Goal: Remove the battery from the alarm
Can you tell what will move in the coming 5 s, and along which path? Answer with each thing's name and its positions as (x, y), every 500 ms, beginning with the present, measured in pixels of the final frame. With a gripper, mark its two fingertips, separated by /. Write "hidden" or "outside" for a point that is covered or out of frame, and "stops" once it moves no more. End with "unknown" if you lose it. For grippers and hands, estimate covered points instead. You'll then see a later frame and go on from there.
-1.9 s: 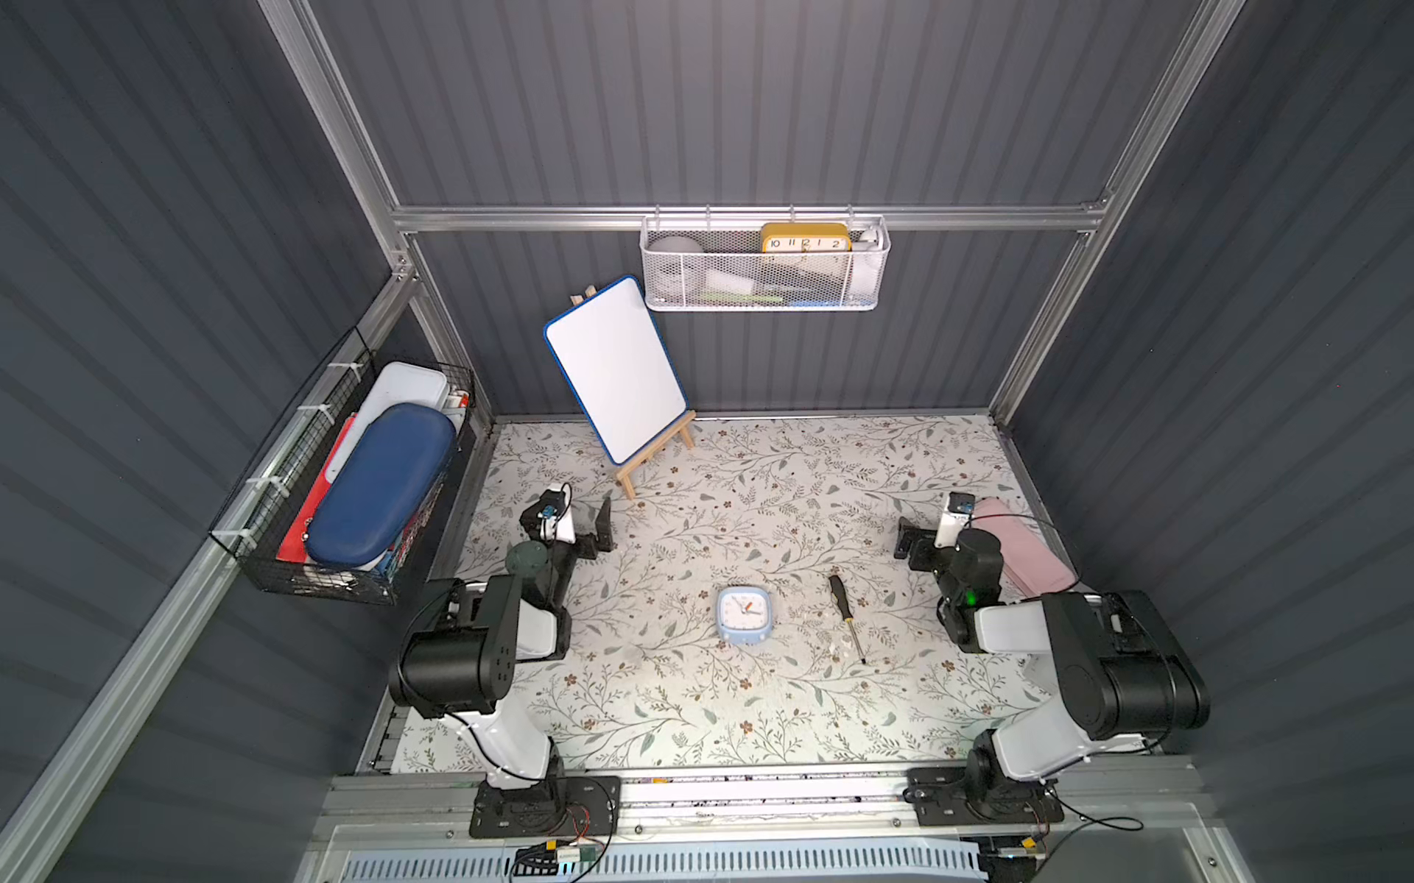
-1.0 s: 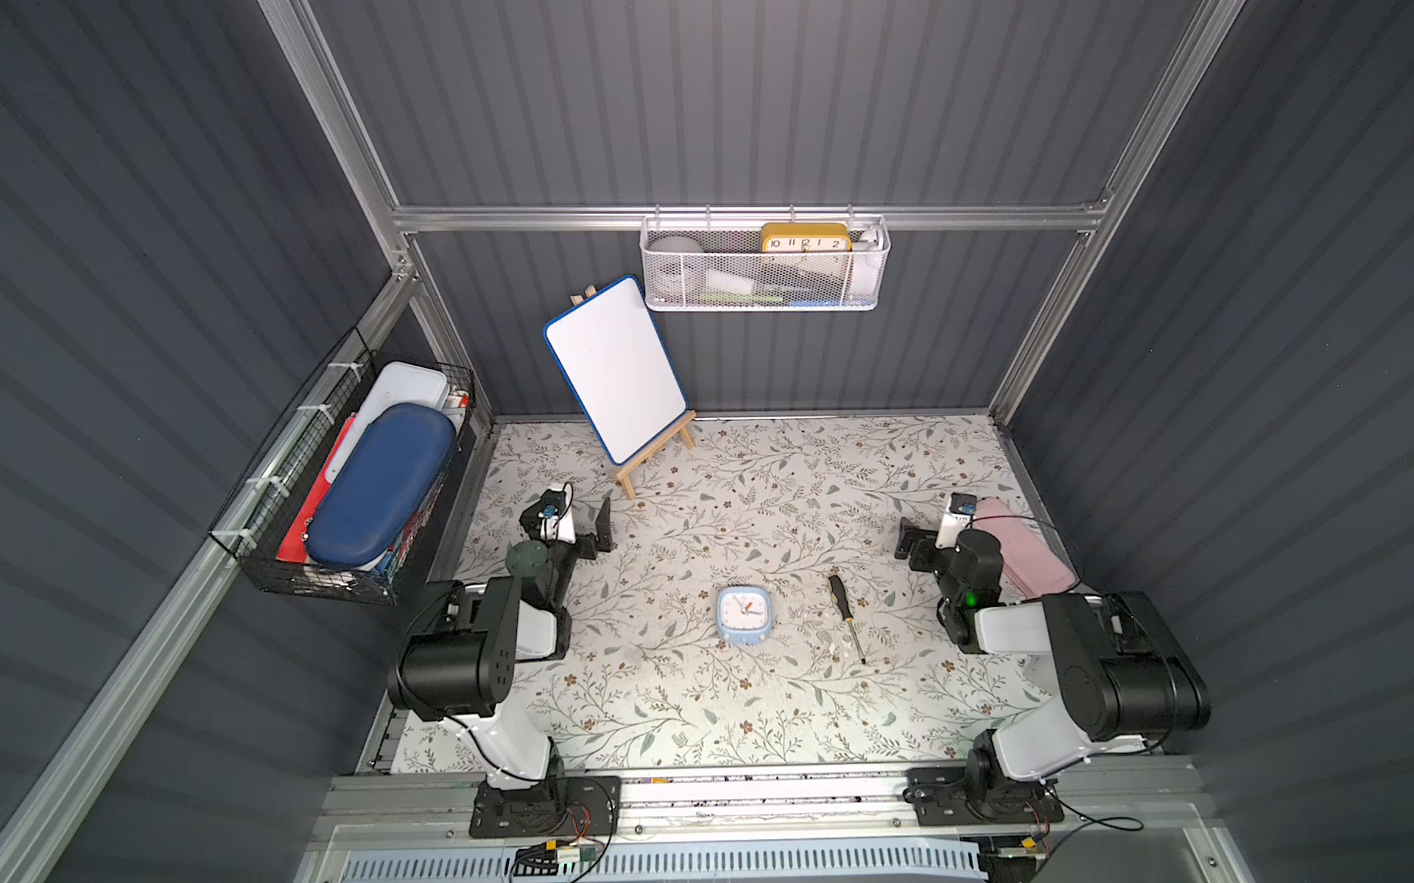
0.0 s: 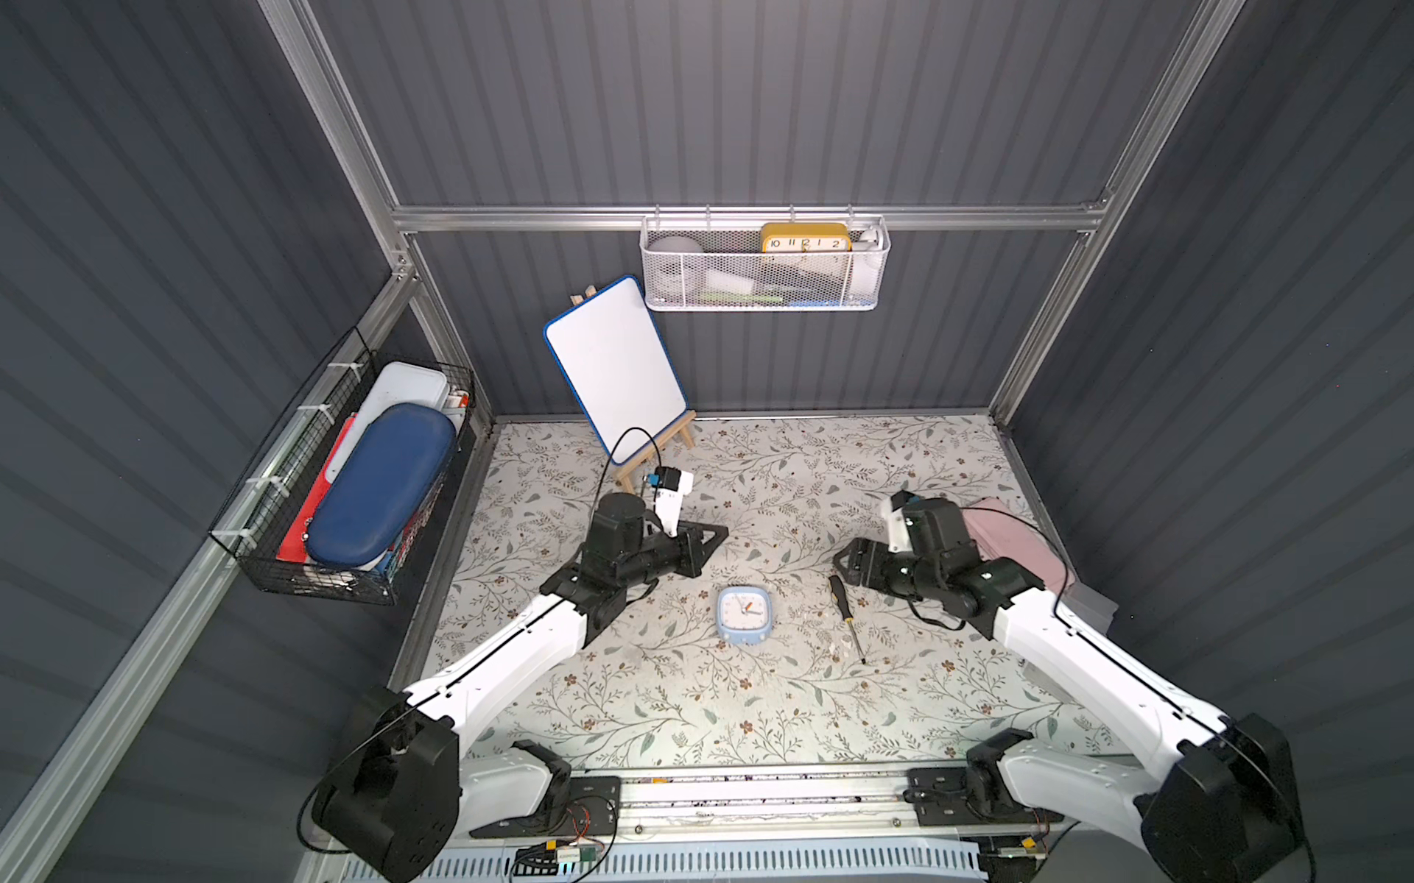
light blue alarm clock: (745, 614) (745, 614) (745, 614) (746, 616) (749, 615) (755, 609) (767, 605) (800, 616) hidden hidden (798, 631)
left gripper: (729, 530)/(711, 525) (731, 618)/(729, 598) (723, 620)/(722, 602) (720, 623)/(719, 605) (720, 624)/(718, 606) (719, 621)/(717, 604) (716, 617)/(714, 601) (706, 608)/(703, 592) (698, 600)/(693, 582) (689, 592)/(683, 572) (733, 576)/(733, 558)
right gripper: (833, 567)/(840, 552) (767, 614)/(782, 587) (760, 612)/(774, 591) (754, 608)/(770, 589) (752, 604)/(768, 586) (754, 601)/(767, 584) (759, 604)/(769, 587) (769, 638)/(771, 614) (754, 655)/(755, 633) (738, 671)/(738, 651) (806, 671)/(801, 643)

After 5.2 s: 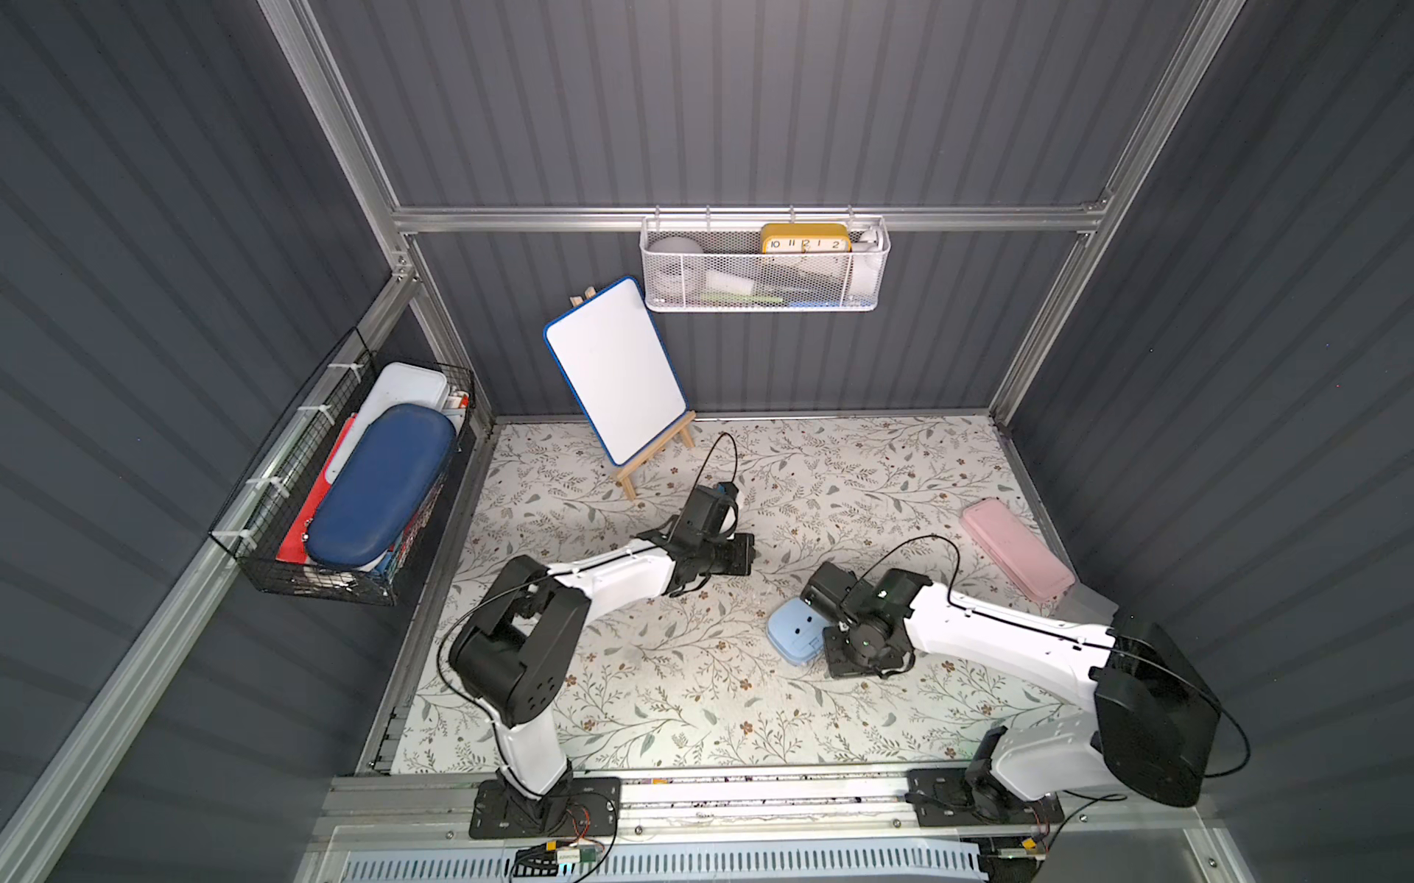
light blue alarm clock: (798, 631) (798, 631) (790, 641) stops
small light blue battery cover: (809, 623) (809, 623) (801, 632) (792, 643) stops
left gripper: (751, 570)/(753, 552) (773, 607)/(775, 594) (761, 616)/(762, 602) (748, 624)/(748, 609) (740, 638)/(741, 623) (743, 664)/(743, 653) (747, 664)/(747, 652) (749, 656)/(749, 642) (752, 651)/(752, 637) stops
right gripper: (833, 671)/(826, 640) (820, 656)/(817, 629) (814, 645)/(812, 621) (809, 634)/(806, 613) (800, 634)/(798, 617) (787, 645)/(787, 632) stops

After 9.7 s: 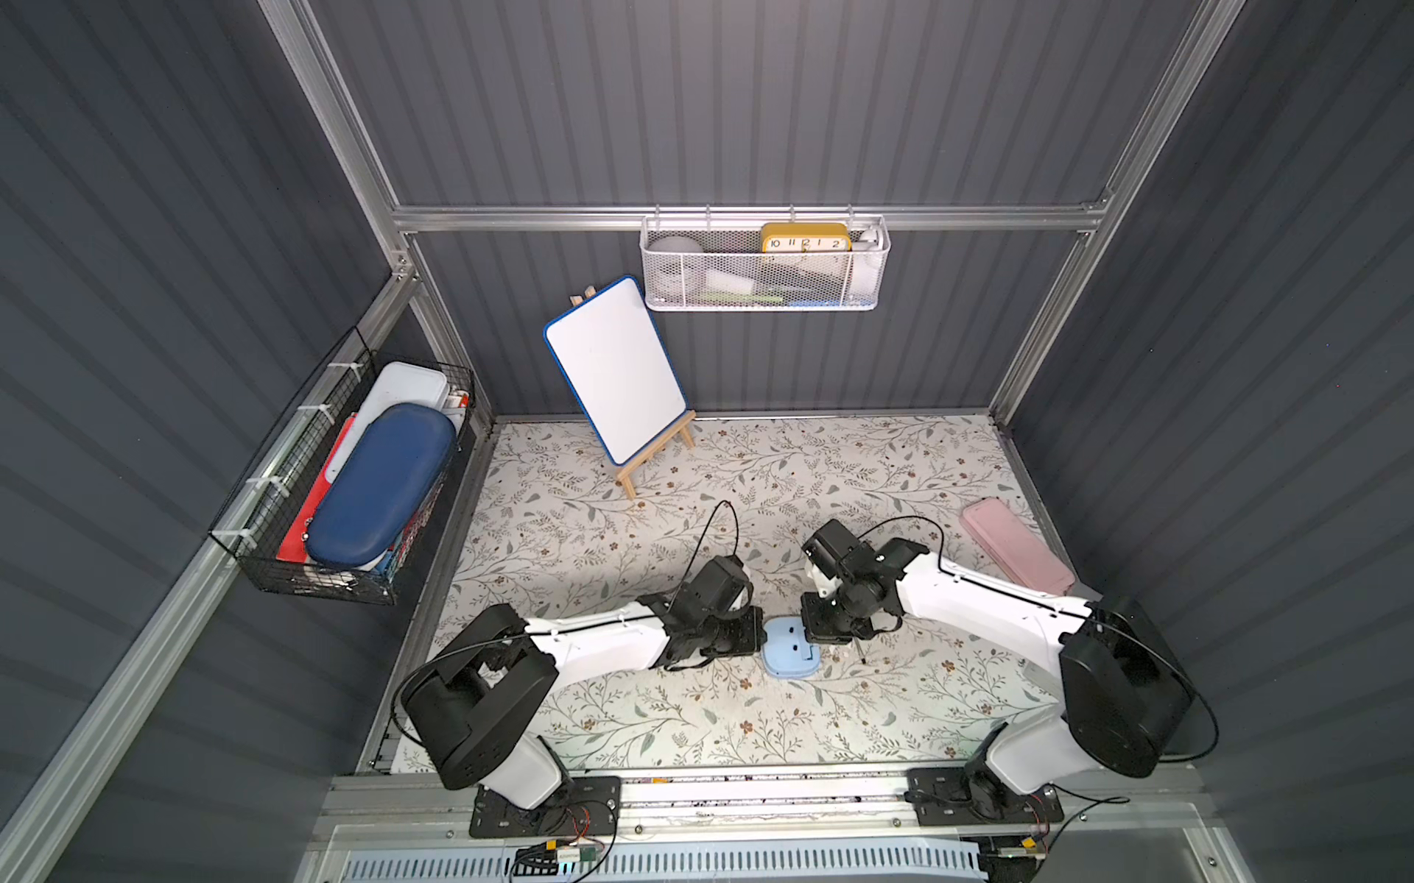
small light blue battery cover: (804, 642) (807, 641) (809, 636) (812, 617) (815, 598) (798, 570) stops
left gripper: (764, 647)/(764, 634) (767, 648)/(767, 635) (769, 649)/(769, 636) (769, 649)/(769, 636) (769, 649)/(769, 636) (769, 649)/(769, 636) (769, 649)/(769, 636) (769, 649)/(769, 636) (770, 673)/(770, 660) (778, 690)/(778, 675) (789, 693)/(789, 675)
right gripper: (806, 642)/(806, 631) (809, 644)/(809, 633) (811, 640)/(811, 629) (814, 618)/(814, 607) (817, 596)/(817, 585) (802, 570)/(802, 561) (799, 574)/(800, 565) (799, 577)/(801, 565) (808, 588)/(809, 574) (812, 603)/(812, 589) (809, 617)/(809, 602)

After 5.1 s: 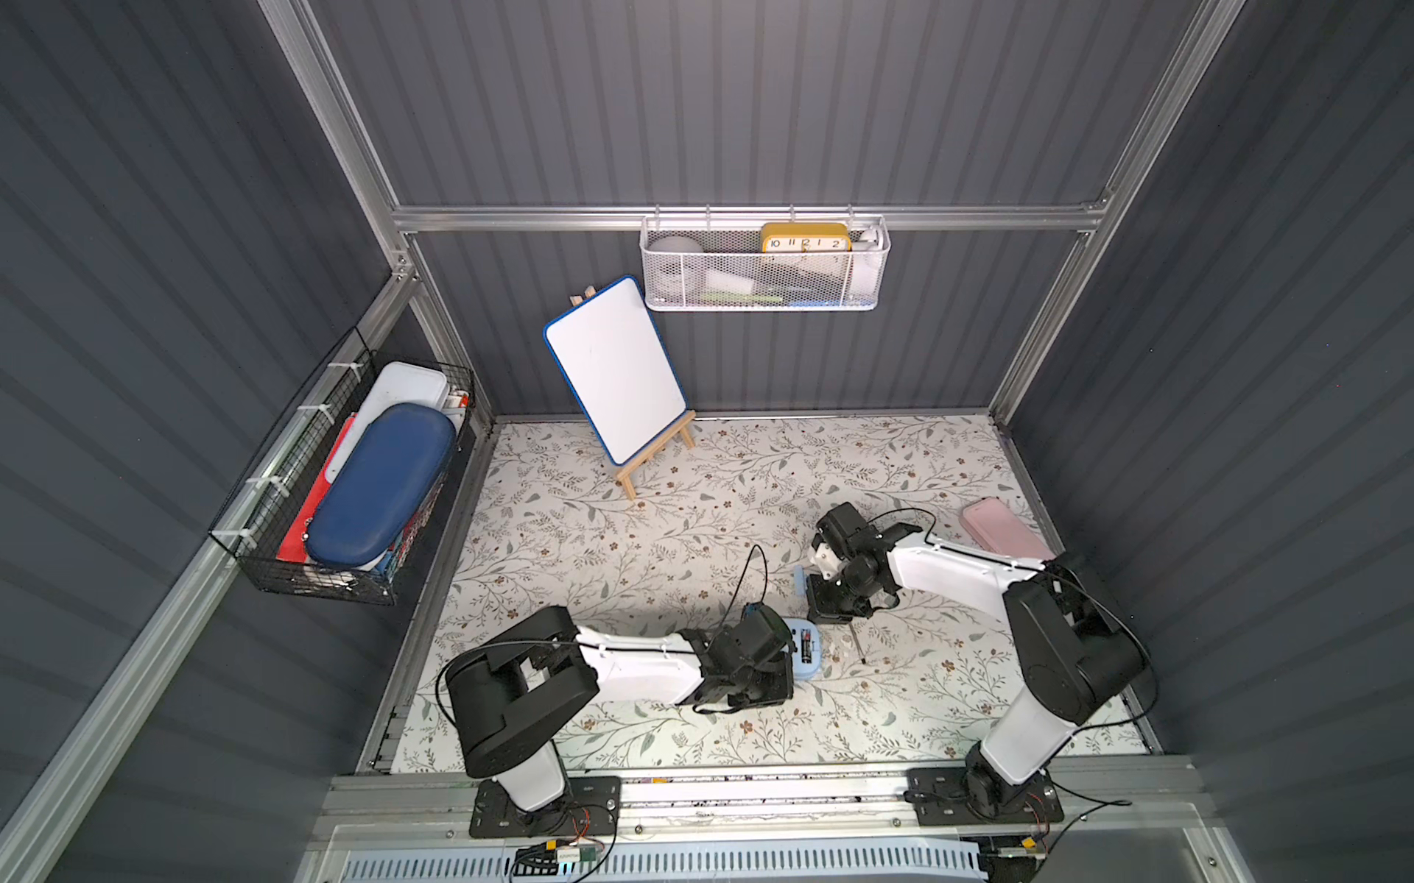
light blue alarm clock: (793, 649) (764, 618) (761, 618) (760, 619) stops
black and yellow screwdriver: (846, 616) (846, 616) (846, 616) (846, 616) (846, 616) (846, 616) (846, 616) (846, 618) (832, 612) (796, 610) (771, 610)
left gripper: (791, 693)/(791, 675) (760, 656)/(758, 640) (727, 645)/(725, 629) (727, 637)/(725, 621) (736, 623)/(734, 607) (735, 616)/(732, 600) (727, 599)/(723, 584) (727, 598)/(722, 581) (747, 592)/(762, 566) (757, 602)/(770, 570) (763, 606)/(773, 574)
right gripper: (809, 620)/(809, 605) (793, 642)/(791, 627) (784, 598)/(780, 581) (780, 600)/(775, 583) (784, 618)/(778, 600) (801, 610)/(801, 598) (825, 597)/(843, 596) (830, 610)/(848, 608) (823, 605)/(824, 587) (787, 604)/(788, 589) (765, 604)/(768, 589)

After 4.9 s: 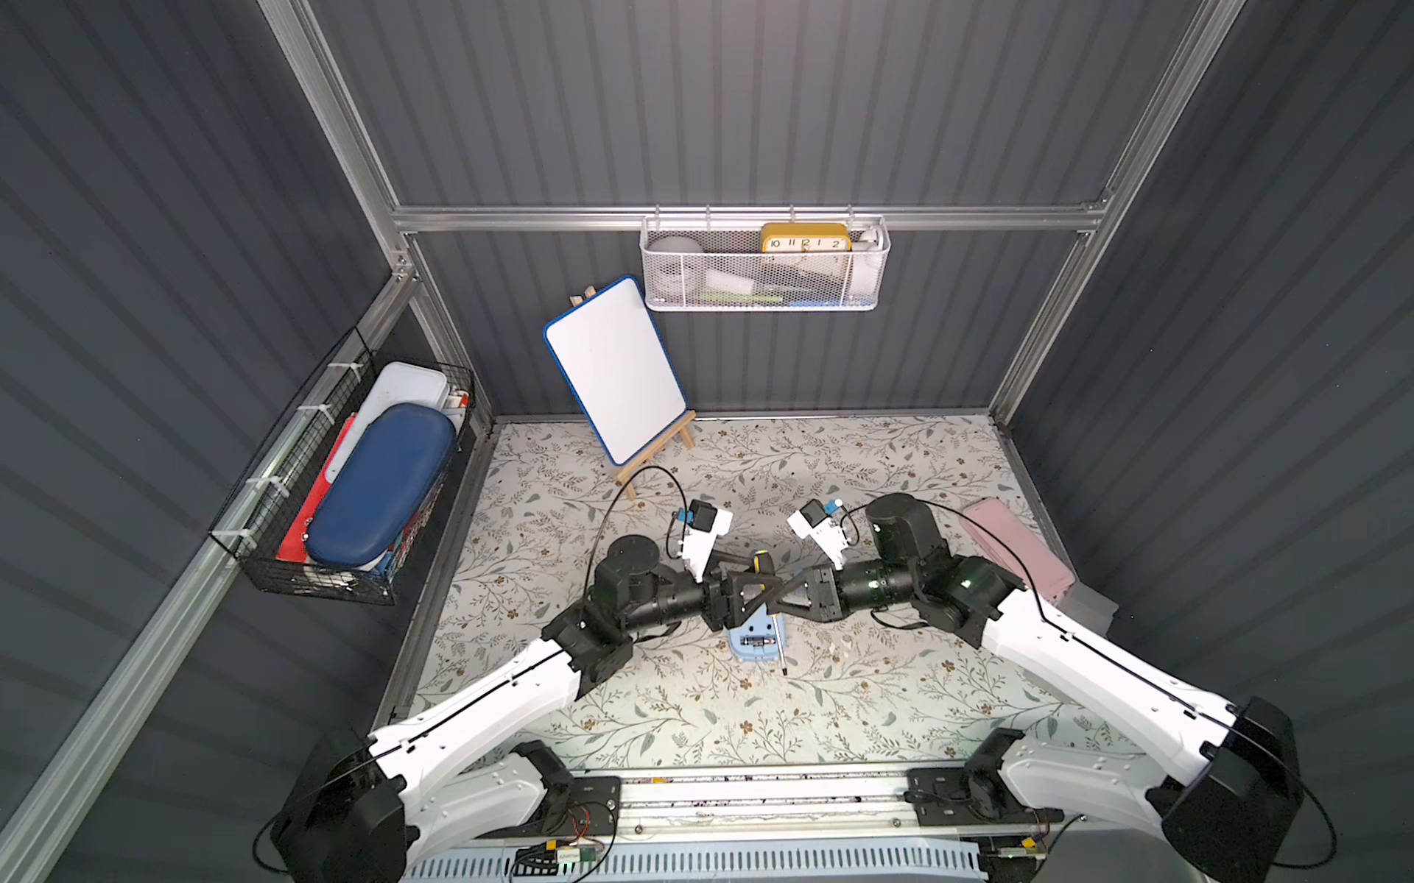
left gripper: (762, 609)/(773, 574) (767, 592)/(771, 572) (768, 593)/(771, 579) (770, 594)/(772, 583) (775, 593)/(777, 582) (779, 592)/(780, 581) (781, 592)/(781, 581) (783, 598)/(778, 583) (785, 612)/(775, 594) (787, 627)/(783, 617) (790, 635)/(787, 626)
right gripper: (764, 603)/(767, 592) (767, 609)/(773, 581) (777, 594)/(782, 578) (779, 581)/(783, 570) (775, 571)/(780, 560) (770, 574)/(776, 562) (765, 581)/(772, 568) (773, 576)/(778, 565) stops

